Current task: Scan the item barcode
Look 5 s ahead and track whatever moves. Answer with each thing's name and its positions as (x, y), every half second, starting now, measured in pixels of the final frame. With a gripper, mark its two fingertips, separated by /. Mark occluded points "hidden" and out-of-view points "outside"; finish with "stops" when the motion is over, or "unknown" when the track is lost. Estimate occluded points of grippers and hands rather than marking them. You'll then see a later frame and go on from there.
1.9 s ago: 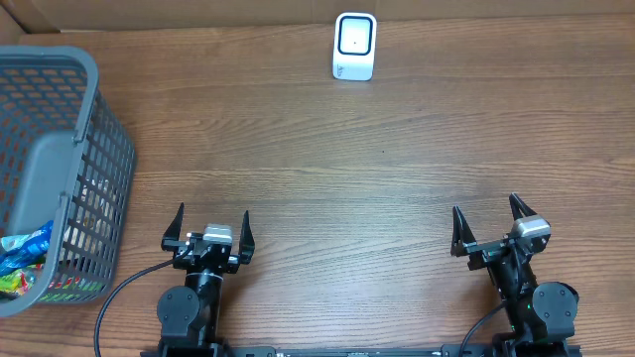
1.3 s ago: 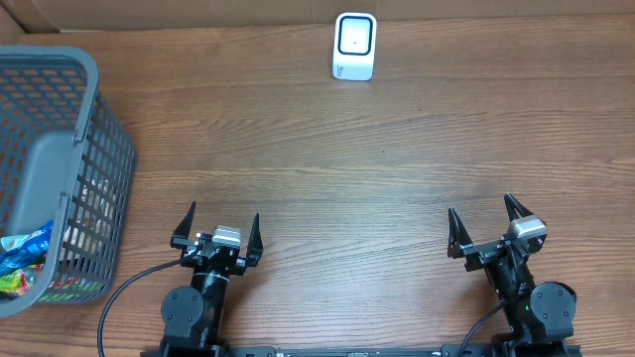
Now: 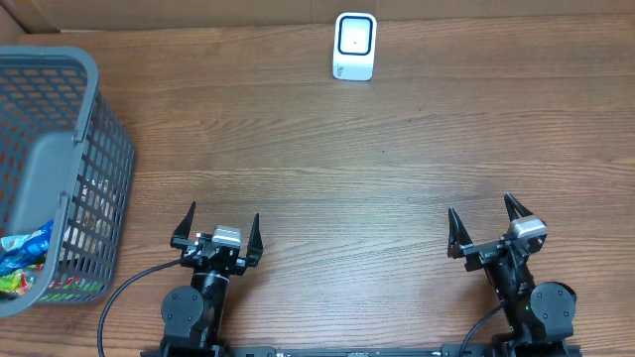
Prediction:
robot's left gripper: (198, 205)/(251, 215) (198, 205)/(251, 215) (198, 205)/(251, 215) (198, 205)/(251, 215) (198, 205)/(251, 215) (198, 205)/(251, 215) (198, 206)/(252, 214) (197, 209)/(249, 211) (184, 205)/(238, 203) (173, 170)/(231, 165) (171, 108)/(235, 109)
robot's right gripper: (451, 211)/(504, 197) (451, 211)/(504, 197) (451, 211)/(504, 197) (451, 211)/(504, 197) (451, 211)/(504, 197) (451, 211)/(504, 197) (451, 211)/(504, 197) (451, 211)/(503, 197) (459, 206)/(515, 191) (469, 193)/(530, 177) (470, 150)/(534, 134)

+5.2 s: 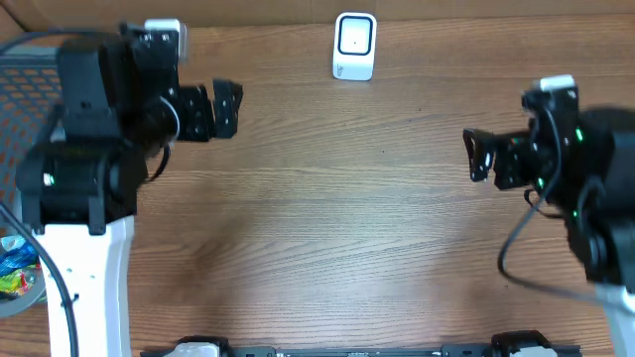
beige snack bag: hidden hidden (83, 218) (83, 218) (83, 218) (75, 214) (42, 166) (95, 94) (221, 114) (286, 168) (301, 198)
robot's left gripper: (172, 89)/(236, 90) (169, 89)/(224, 83) outside/(28, 151) (17, 252)/(43, 197) (67, 267)/(88, 219) (91, 242)/(92, 239) (39, 203)/(41, 198) (48, 92)/(53, 88) (222, 114)/(227, 114) (279, 187)/(287, 188) (246, 125)/(282, 124)
robot's right gripper: (465, 140)/(526, 125) (439, 140)/(491, 132) (437, 141)/(488, 133) stops

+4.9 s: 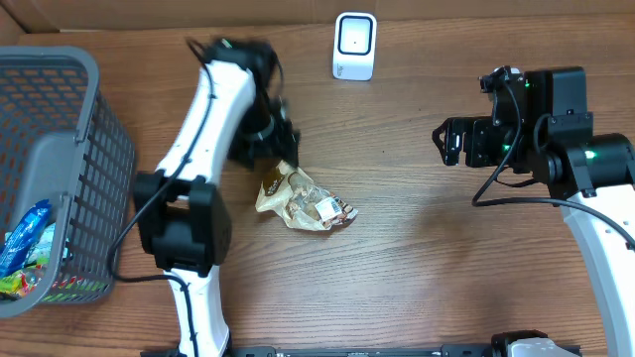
blue Oreo pack: (22, 239) (22, 239) (22, 239) (24, 238) (27, 237) hidden (54, 182) (34, 134) (99, 73) (220, 123) (228, 153)
robot's left gripper: (255, 159)/(291, 159) (85, 92)/(132, 68) outside (9, 251)/(16, 209) (34, 253)/(35, 216) (43, 236)/(43, 233) (67, 211)/(68, 211) (35, 133)/(35, 133) (109, 77)/(109, 76) (228, 137)/(228, 137) (238, 202)/(244, 201)

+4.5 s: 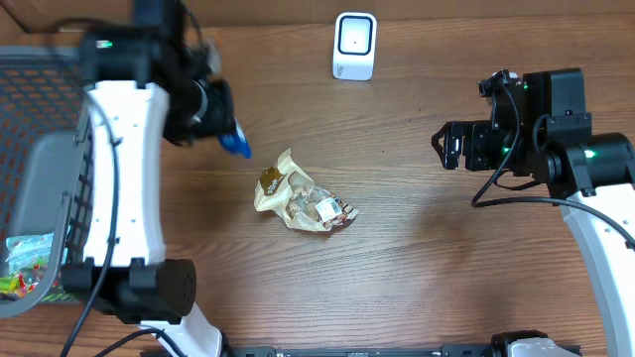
blue Oreo pack: (220, 123) (228, 153) (236, 184) (240, 202) stops
green candy bag: (38, 280) (38, 280) (38, 280) (38, 280) (38, 280) (38, 280) hidden (48, 266) (24, 207) (117, 150) (254, 133)
light teal packet: (36, 248) (36, 248) (36, 248) (36, 248) (36, 248) (36, 248) (38, 246) (44, 233) (45, 219) hidden (45, 216)
robot's left gripper: (228, 137)/(228, 137) (238, 202)/(244, 201) (229, 150)/(254, 145) (51, 139)/(96, 111) outside/(5, 193) (8, 272)/(33, 226) (34, 294)/(53, 252) (57, 275)/(57, 274) (21, 215)/(21, 215) (59, 133)/(60, 132) (255, 138)/(256, 138)
robot's right gripper: (434, 147)/(484, 141) (434, 147)/(484, 140) (434, 146)/(484, 140) (434, 147)/(484, 141) (434, 146)/(483, 139) (434, 146)/(484, 140) (433, 147)/(482, 141) (429, 151)/(477, 147) (429, 148)/(477, 144) (427, 142)/(475, 136) (437, 121)/(487, 117)

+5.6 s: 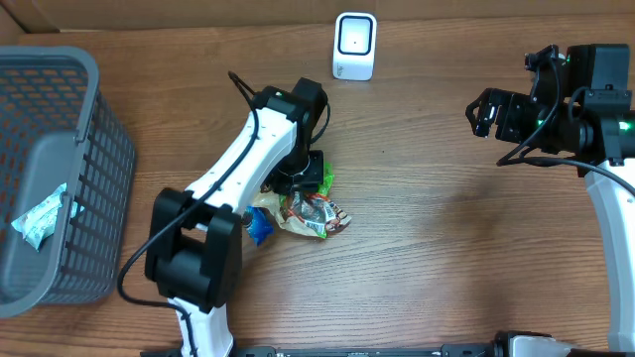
light teal packet: (45, 216) (45, 216) (45, 216) (45, 216) (45, 216) (45, 216) (45, 216) (86, 186) (137, 148) (188, 110) (325, 144)
robot's left gripper: (291, 195)/(311, 194) (284, 157)/(326, 156) (128, 100)/(174, 75) outside/(1, 146) (28, 222)/(40, 181) (55, 240)/(56, 194) (54, 227)/(54, 201) (60, 214)/(61, 213) (42, 144)/(42, 144) (159, 107)/(159, 107) (327, 151)/(327, 151)

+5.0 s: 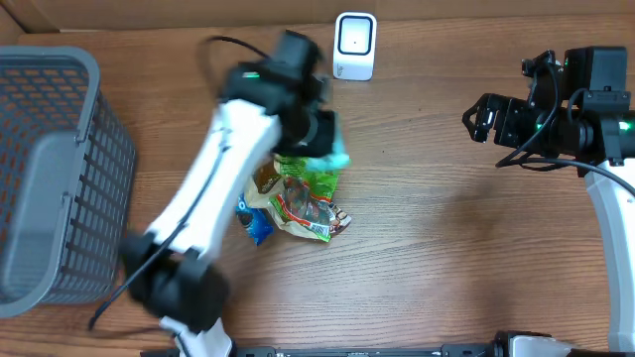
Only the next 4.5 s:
light teal packet: (325, 144) (366, 209) (370, 216) (370, 216) (370, 216) (370, 214) (369, 212) (370, 211) (369, 212) (363, 217)
robot's left gripper: (327, 151)/(327, 151) (355, 197)/(376, 200) (323, 146)/(342, 144) (273, 98)/(311, 94) (252, 91)/(302, 90) (252, 91)/(302, 90) (249, 88)/(299, 87) (188, 83)/(239, 68) stops
robot's right gripper: (464, 125)/(513, 132) (464, 125)/(513, 132) (447, 135)/(486, 145) (388, 188)/(401, 190) (373, 211)/(373, 211) (379, 223)/(379, 223) (409, 201)/(409, 201) (398, 171)/(399, 171) (375, 220)/(375, 220) (374, 234)/(374, 234)

